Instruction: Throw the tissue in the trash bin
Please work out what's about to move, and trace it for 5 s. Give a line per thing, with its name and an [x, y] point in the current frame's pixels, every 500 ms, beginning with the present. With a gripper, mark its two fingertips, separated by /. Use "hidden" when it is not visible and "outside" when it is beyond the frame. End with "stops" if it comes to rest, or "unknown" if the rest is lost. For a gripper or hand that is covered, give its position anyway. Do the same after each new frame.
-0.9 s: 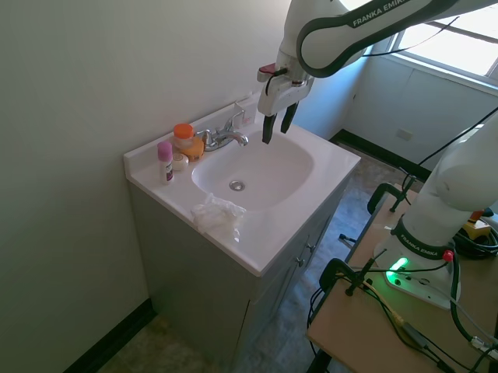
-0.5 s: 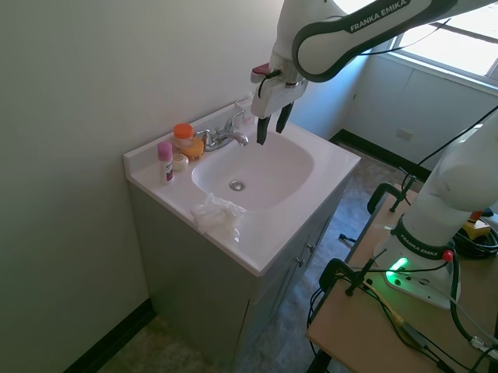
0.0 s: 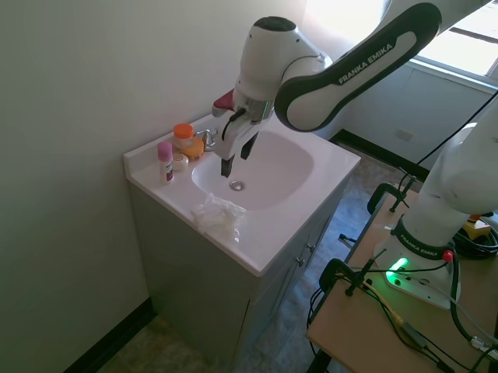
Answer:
crumpled white tissue: [219, 214] [219, 214] [219, 214] [220, 212] [219, 204] [222, 163] [254, 115] [288, 97] [304, 105] [301, 123] [300, 129]
white gripper with black fingers: [226, 177]/[244, 159] [220, 209]/[236, 187] [217, 220]/[231, 199] [220, 216]/[230, 200] [221, 204]/[227, 195] [225, 162]/[229, 158] [256, 115]/[259, 113] [289, 97]/[292, 96] [304, 104]/[308, 104] [303, 122]/[307, 122] [300, 126]/[306, 127]

